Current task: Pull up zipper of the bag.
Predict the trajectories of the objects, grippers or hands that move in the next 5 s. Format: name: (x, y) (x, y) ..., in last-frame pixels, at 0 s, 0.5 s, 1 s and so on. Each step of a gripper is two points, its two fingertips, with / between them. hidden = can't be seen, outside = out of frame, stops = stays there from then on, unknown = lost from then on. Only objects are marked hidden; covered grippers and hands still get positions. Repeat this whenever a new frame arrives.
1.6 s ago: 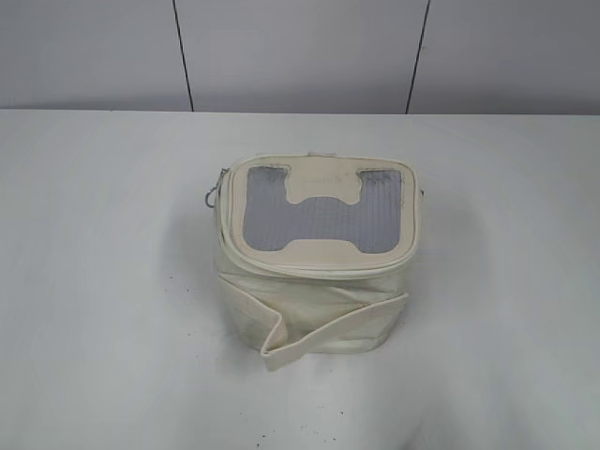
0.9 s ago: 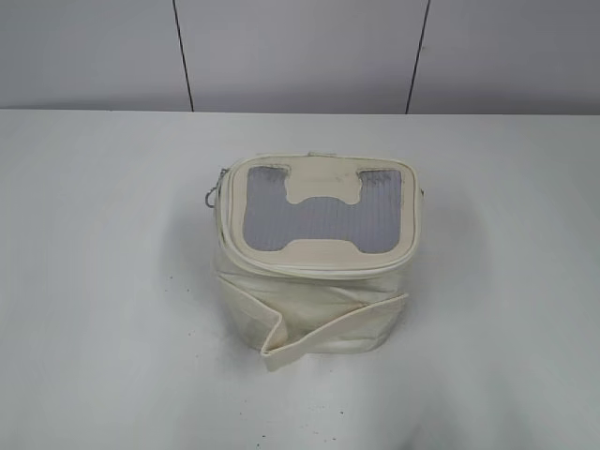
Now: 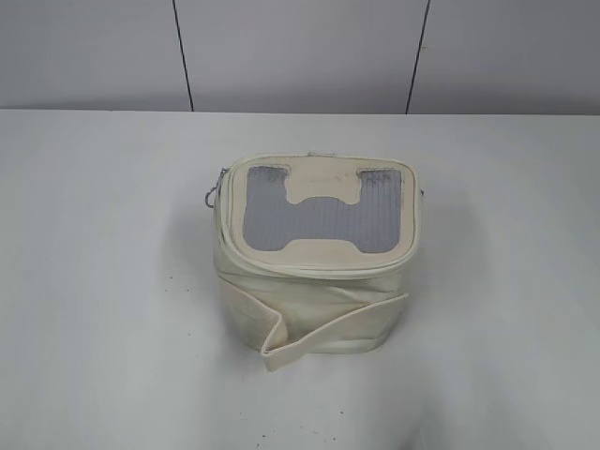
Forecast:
robot's left gripper: outside outside/(5, 192) (94, 170)/(108, 171) (114, 172)/(134, 174) (118, 174)/(138, 176) (143, 183)/(163, 190) (142, 181)/(163, 195) (152, 158)/(178, 188) (176, 181)/(200, 212) (180, 169)/(201, 213) (211, 164)/(222, 214)
robot's right gripper: outside outside (493, 63)/(530, 39) (355, 87)/(376, 65) (265, 143)/(283, 120) (265, 169)/(281, 148) (272, 177)/(283, 162) (277, 178)/(279, 176) stops

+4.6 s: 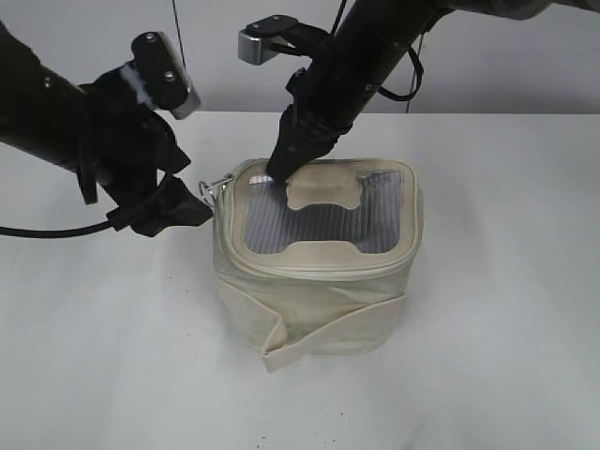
metal ring zipper pull: (213, 188) (216, 190) (218, 192) (221, 199) (241, 231) (260, 263) (284, 288) (329, 277) (366, 284) (371, 287) (373, 284)
robot's left gripper: (186, 167)/(204, 214) (212, 167)/(222, 216) (214, 197)/(216, 215) (209, 207)/(209, 207) (182, 229)/(182, 229) (202, 288)/(202, 288) (287, 316)/(287, 316) (330, 300)/(330, 300) (379, 287)/(379, 287) (384, 281)/(384, 281) (392, 271)/(392, 271)

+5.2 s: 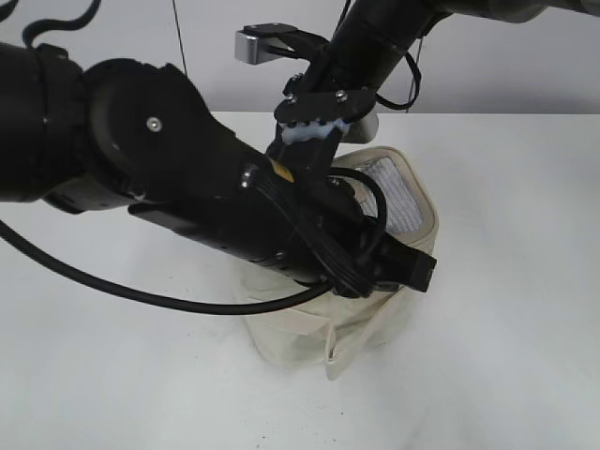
cream bag with mesh lid: (328, 257) (326, 260) (326, 260) (326, 260) (326, 260) (326, 261) (326, 264) (328, 267) stops
metal ring zipper pull: (374, 283) (370, 288) (370, 288) (370, 288) (370, 288) (371, 291) (369, 296) (365, 305) (359, 315) stops
robot's left gripper: (399, 278)/(399, 278) (383, 272)/(402, 281) (303, 179)/(345, 196) (255, 106)/(296, 120) (323, 128)/(355, 144) (338, 165)/(366, 181) (350, 182)/(354, 184) (363, 190)/(366, 192) (371, 193)/(373, 195) stops
robot's right gripper: (272, 183)/(273, 182) (271, 184)/(274, 182) (275, 171)/(301, 158) (378, 125)/(406, 117) (439, 120)/(468, 116) (474, 164)/(504, 156) (489, 205)/(519, 196) (459, 231)/(484, 215) (448, 235)/(470, 215) (431, 246)/(452, 227) (411, 236)/(415, 233)

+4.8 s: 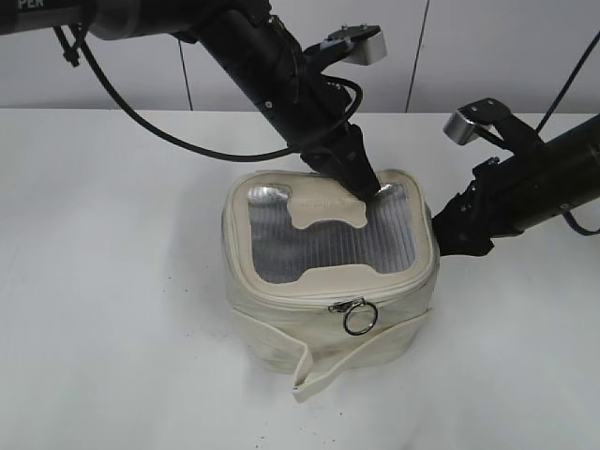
metal ring zipper pull: (357, 317) (357, 317) (357, 317) (354, 322) (351, 323) (351, 318) (322, 317) (327, 316) stops
metal ring zipper pull: hidden hidden (440, 212) (443, 240) (444, 257) hidden hidden hidden (354, 332) stops
robot's left gripper: (371, 193)/(373, 195) (371, 193)/(373, 195) (371, 193)/(373, 195) (374, 195)/(376, 197) (375, 195)/(377, 196) (375, 194)/(378, 195) (375, 194)/(377, 195) (371, 180)/(381, 184) (299, 79)/(321, 86) outside outside
robot's right gripper: (413, 249)/(429, 234) (425, 234)/(425, 234) (448, 231)/(448, 231) (470, 271)/(471, 271) (445, 327)/(445, 327) (363, 371)/(364, 371) (300, 363)/(301, 363) (286, 356)/(341, 322) (452, 202)/(512, 195) (590, 226)/outside outside

